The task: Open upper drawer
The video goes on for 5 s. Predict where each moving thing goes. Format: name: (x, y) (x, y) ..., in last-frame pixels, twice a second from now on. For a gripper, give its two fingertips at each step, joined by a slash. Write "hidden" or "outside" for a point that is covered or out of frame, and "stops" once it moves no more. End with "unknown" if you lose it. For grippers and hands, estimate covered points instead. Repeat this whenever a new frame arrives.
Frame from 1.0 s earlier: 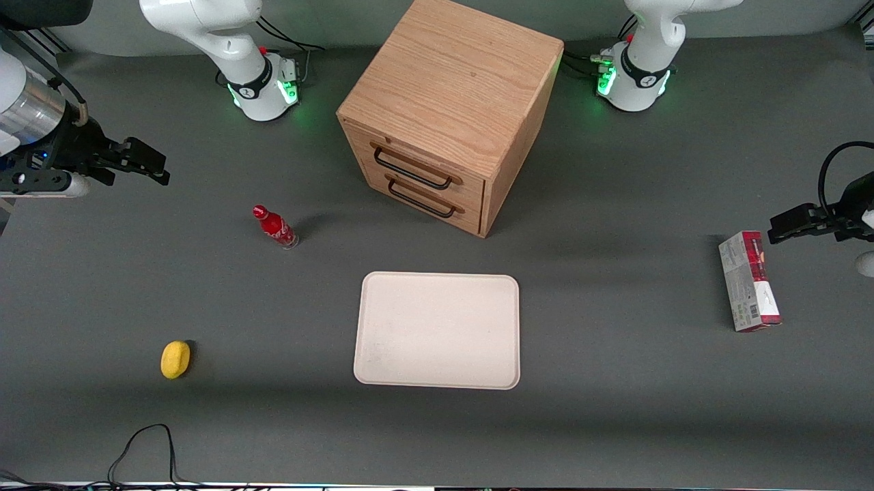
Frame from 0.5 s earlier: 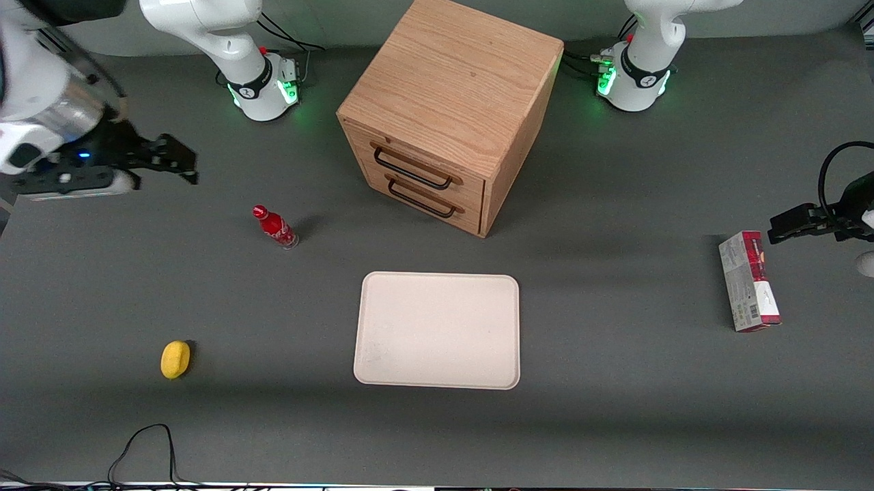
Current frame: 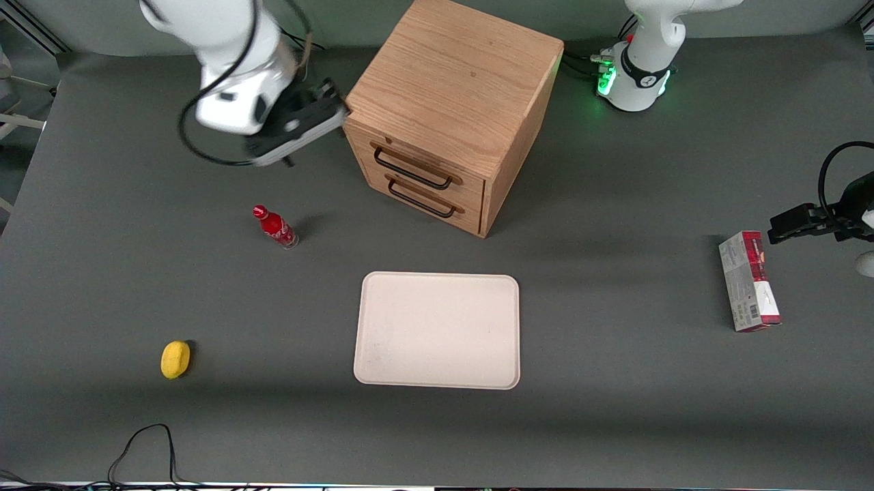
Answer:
wooden upper drawer with black handle: (445, 113) (445, 113) (445, 113) (445, 113) (443, 117) (441, 121) (415, 166) (396, 202) (389, 213) stops
gripper: (292, 162)/(340, 136) (357, 167)/(387, 126) (384, 193)/(405, 154) (389, 198)/(409, 159) (391, 211)/(410, 174) (387, 222)/(405, 184) (353, 266)/(370, 226) (322, 302)/(342, 262) (305, 321)/(329, 279) (247, 300)/(282, 259) (134, 210)/(184, 199)

